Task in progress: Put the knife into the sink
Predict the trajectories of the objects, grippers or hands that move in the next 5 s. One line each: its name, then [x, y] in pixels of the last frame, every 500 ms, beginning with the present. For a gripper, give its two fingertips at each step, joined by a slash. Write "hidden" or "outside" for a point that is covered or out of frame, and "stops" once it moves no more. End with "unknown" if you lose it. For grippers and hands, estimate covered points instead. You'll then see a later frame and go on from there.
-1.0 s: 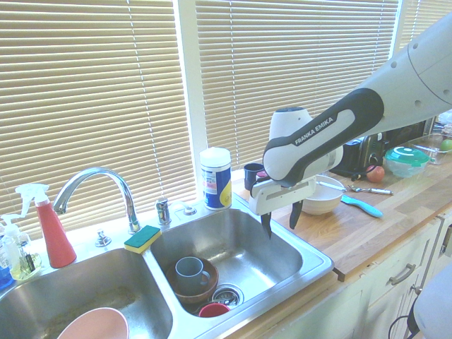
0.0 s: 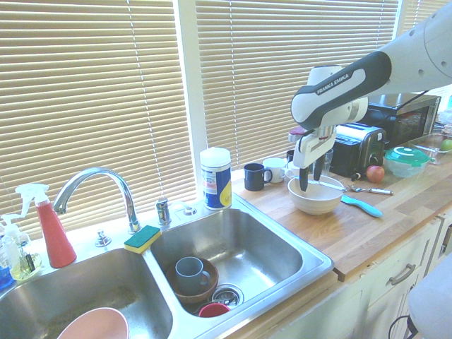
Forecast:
silver table knife: [318, 183] [318, 183] [318, 183] [318, 183] [318, 183] [314, 180] [305, 174] [286, 178] [248, 221] [231, 252] [229, 264]
robot gripper: [304, 191]/[316, 180] [312, 190]/[324, 181] [320, 190]/[332, 181] [322, 191]/[332, 184] [323, 192]/[330, 187] [319, 189]/[324, 186] [308, 183]/[313, 181] [287, 187]/[293, 185] [249, 232]/[255, 228] [232, 264]/[239, 261] [230, 276]/[237, 273]

